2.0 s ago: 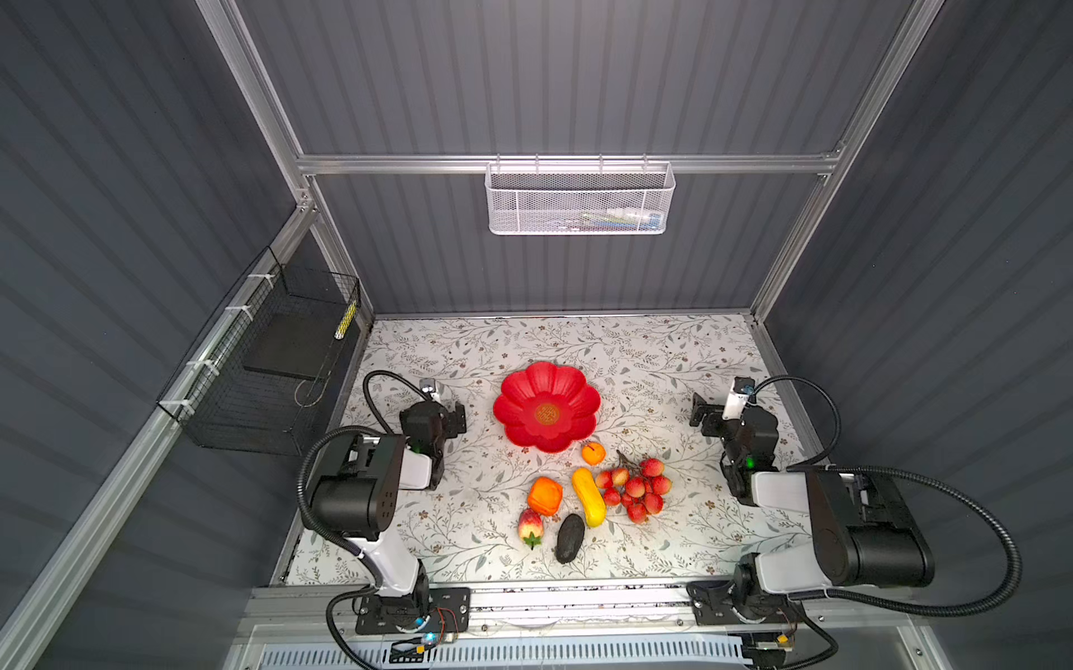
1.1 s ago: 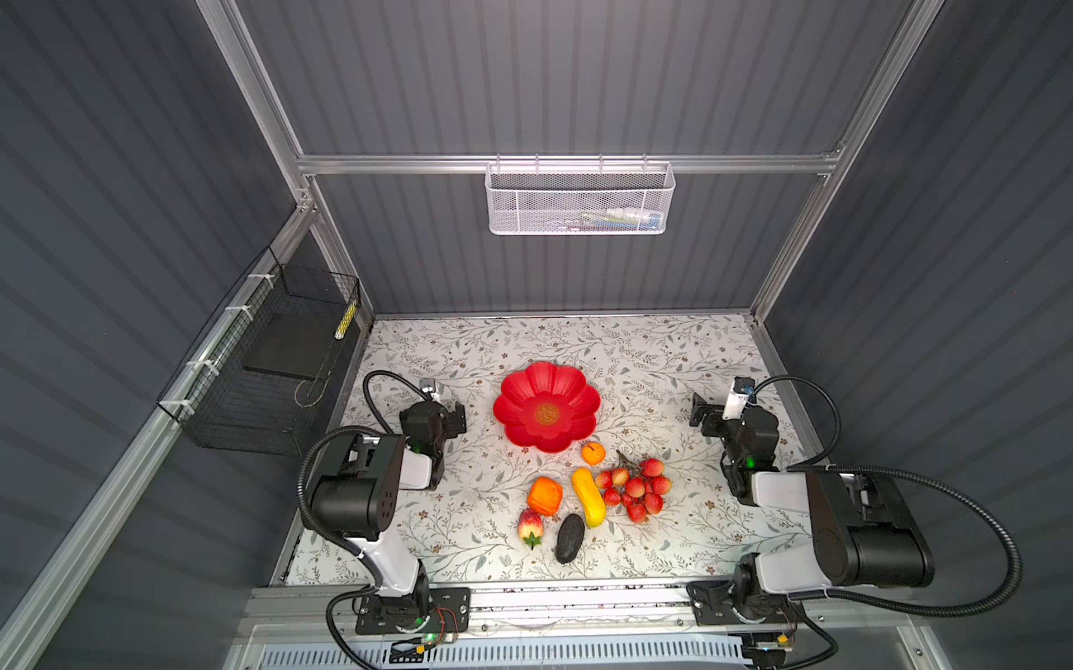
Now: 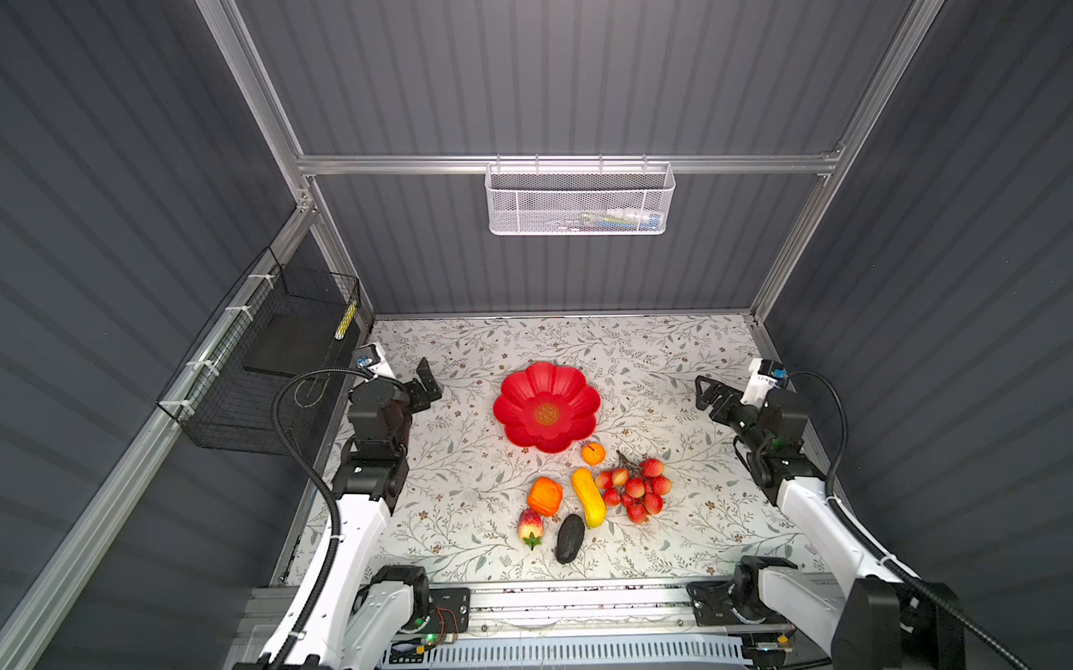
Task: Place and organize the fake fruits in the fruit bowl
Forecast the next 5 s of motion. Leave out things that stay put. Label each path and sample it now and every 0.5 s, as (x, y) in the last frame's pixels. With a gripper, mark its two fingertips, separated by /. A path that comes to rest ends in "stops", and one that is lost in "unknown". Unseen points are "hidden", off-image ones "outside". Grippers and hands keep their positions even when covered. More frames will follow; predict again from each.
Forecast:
yellow oblong fruit: (588, 496) (588, 496) (588, 496) (588, 496) (585, 485) (581, 454) (569, 423) (562, 403) stops
robot's left gripper: (377, 375)/(424, 361) (377, 393)/(425, 379) (375, 394)/(424, 381) (375, 395)/(424, 381) (376, 395)/(424, 382) (377, 397)/(426, 384) (402, 418)/(445, 404) (434, 463)/(467, 444) (474, 484)/(507, 470) (493, 523)/(530, 520) (511, 529)/(537, 529)
robot's right gripper: (697, 378)/(728, 391) (630, 439)/(658, 437) (586, 498)/(612, 493) (571, 496)/(596, 491) (573, 493)/(586, 489) (578, 423)/(592, 420) (556, 389)/(567, 385) (550, 405)/(568, 398) (560, 358)/(595, 350) (587, 360)/(627, 357) (594, 360)/(633, 358)

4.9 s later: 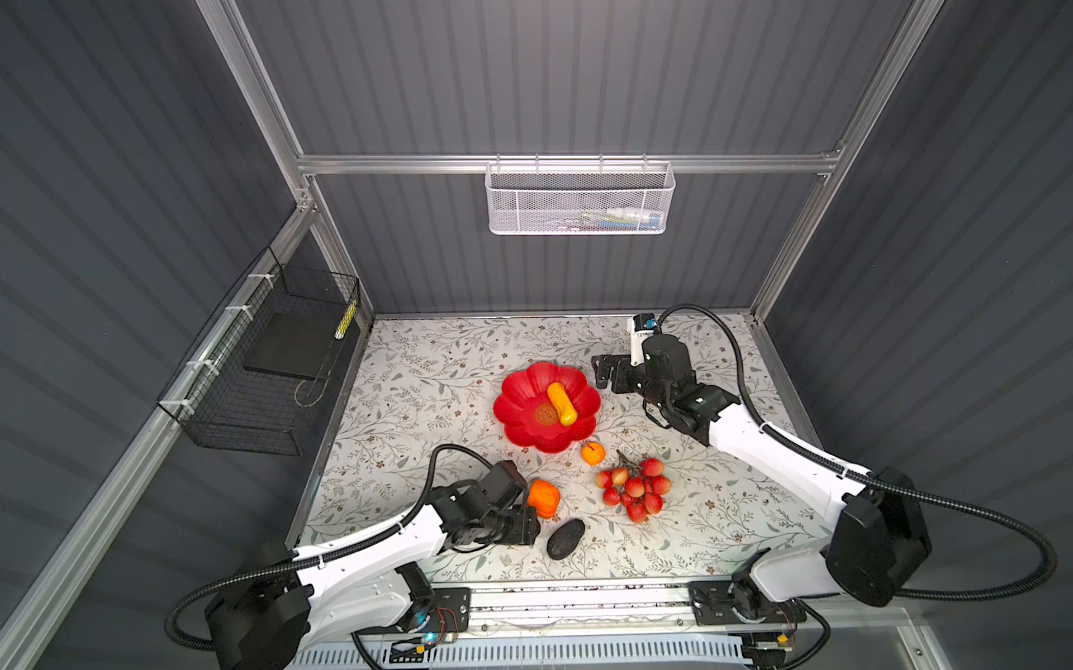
red and yellow peach: hidden hidden (531, 486) hidden hidden (538, 420) stops
robot's left gripper: (507, 529)/(539, 529) (512, 529)/(532, 530) (523, 438)/(544, 444) (532, 405)/(550, 409) (534, 415)/(553, 419) (517, 390)/(554, 394) (435, 404)/(482, 394) (393, 437)/(441, 417) (402, 433)/(450, 414) (411, 436)/(457, 417) (403, 448)/(449, 427)
robot's right gripper: (593, 359)/(632, 357) (595, 359)/(635, 358) (599, 358)/(638, 358) (616, 367)/(656, 367) (620, 395)/(659, 390) (597, 439)/(631, 427) (584, 455)/(611, 445) (579, 458)/(602, 449) (596, 448)/(615, 442) (582, 387)/(600, 382) (569, 390)/(586, 384)

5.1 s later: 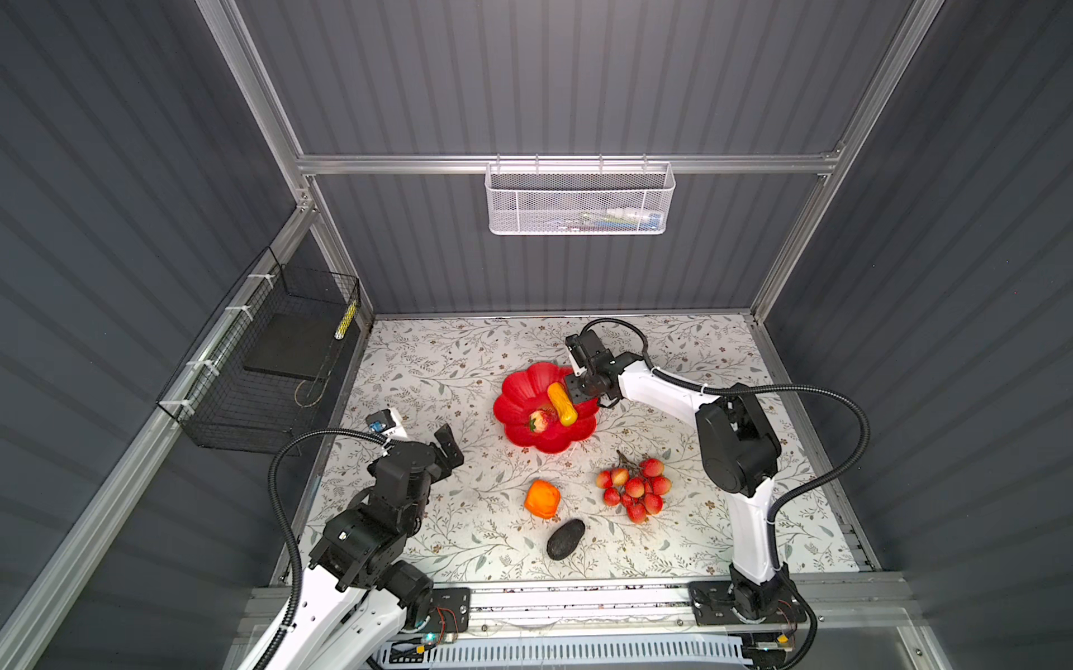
large orange fruit: (542, 497) (542, 497) (542, 497) hidden hidden hidden (521, 399) (539, 392) stops
robot's left gripper: (403, 448)/(449, 428) (411, 448)/(457, 430) (479, 451)/(519, 446) (525, 491)/(566, 504) (526, 491)/(562, 504) (527, 492)/(552, 500) (501, 406)/(526, 406) (527, 391)/(547, 390) (523, 393)/(552, 391) (503, 376)/(537, 375) (539, 489)/(574, 503)
robot's right gripper: (568, 390)/(585, 384) (563, 389)/(592, 379) (586, 364)/(625, 359) (603, 377)/(641, 377) (606, 376)/(644, 377) (606, 375)/(644, 377) (612, 372)/(650, 374) (628, 394)/(667, 395) (629, 396)/(668, 396) (624, 393)/(663, 393) (612, 380)/(650, 383)

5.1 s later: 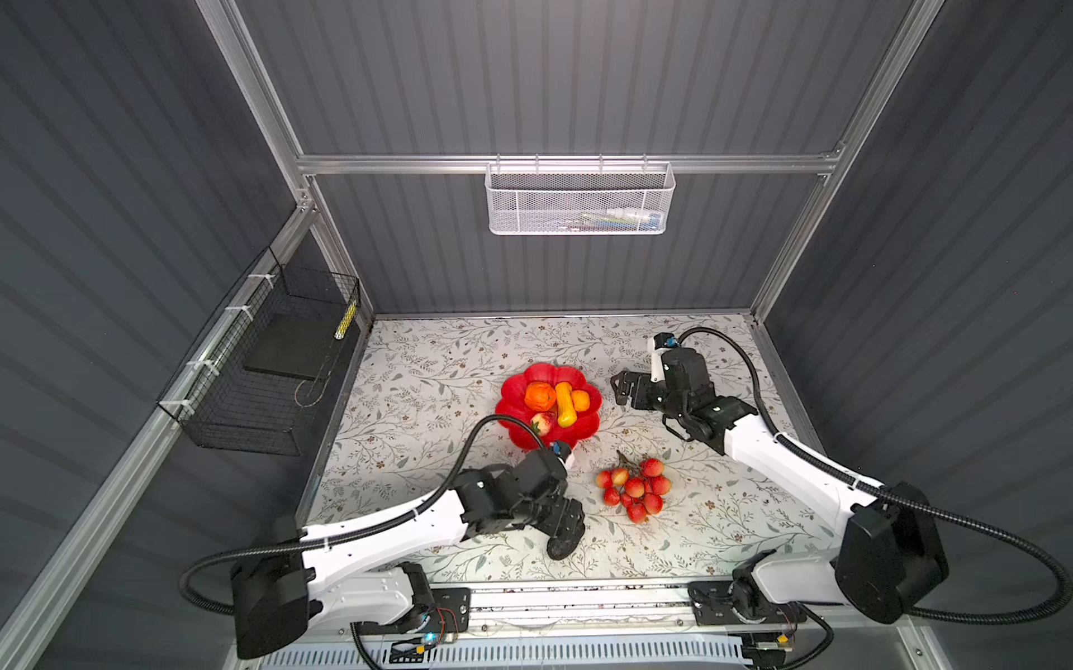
dark avocado: (565, 538) hidden hidden hidden hidden (526, 412) stops
red lychee bunch: (634, 487) (634, 487) (634, 487) (634, 487) (634, 487) (634, 487) (634, 487) (634, 487) (635, 483) (638, 474) (623, 418)
robot's left gripper: (548, 502)/(583, 520) (559, 535)/(582, 551) (540, 476)/(561, 484) (502, 402)/(522, 404) (515, 405)/(534, 407) (505, 389)/(542, 390) (452, 397)/(497, 388) (444, 424)/(485, 409) stops
robot's right gripper: (612, 380)/(649, 383) (615, 382)/(653, 385) (617, 382)/(654, 385) (621, 381)/(659, 384) (630, 389)/(668, 391) (633, 411)/(672, 412) (643, 458)/(680, 461) (630, 466)/(660, 468) (636, 464)/(653, 465) (640, 450)/(655, 450) (630, 393)/(645, 392)

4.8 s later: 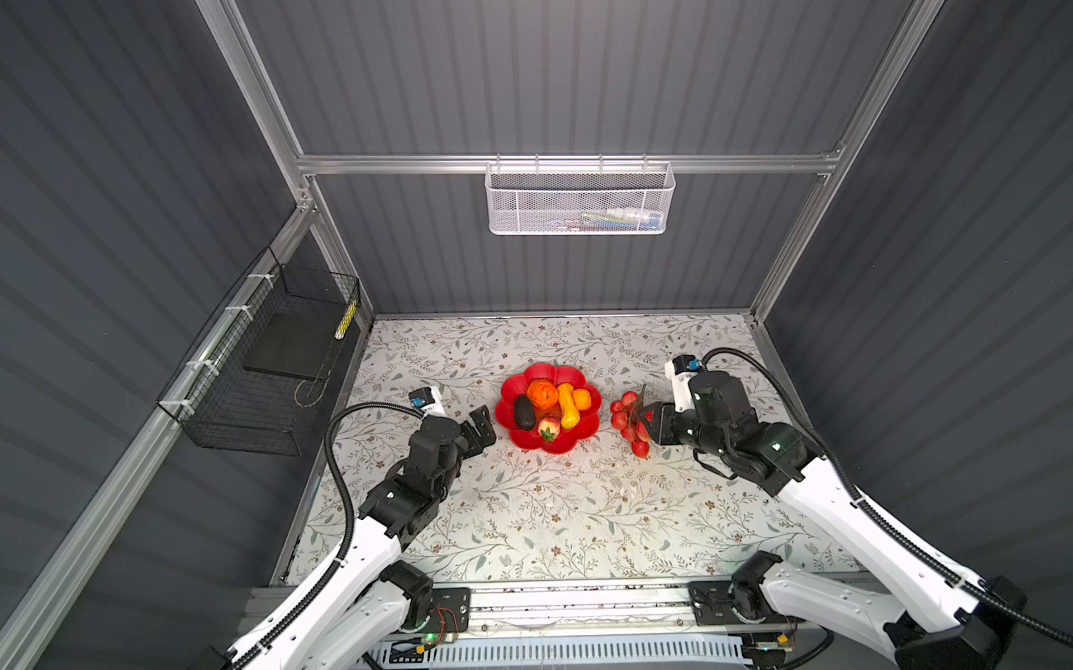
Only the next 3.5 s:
red lychee bunch: (635, 422) (604, 412) (568, 411) (555, 400) (554, 407) stops
robot's left gripper: (445, 424)/(486, 409) (443, 423)/(484, 408) (439, 425)/(481, 411) (439, 424)/(481, 410) (439, 421)/(482, 408) (430, 405)/(477, 400) (405, 420)/(446, 415) (408, 412)/(448, 407)
robot's right gripper: (639, 413)/(654, 413) (601, 373)/(615, 372) (561, 376)/(574, 374) (551, 379)/(563, 377) (552, 371)/(583, 369) (653, 383)/(695, 381) (708, 408)/(751, 418) (707, 393)/(749, 402)

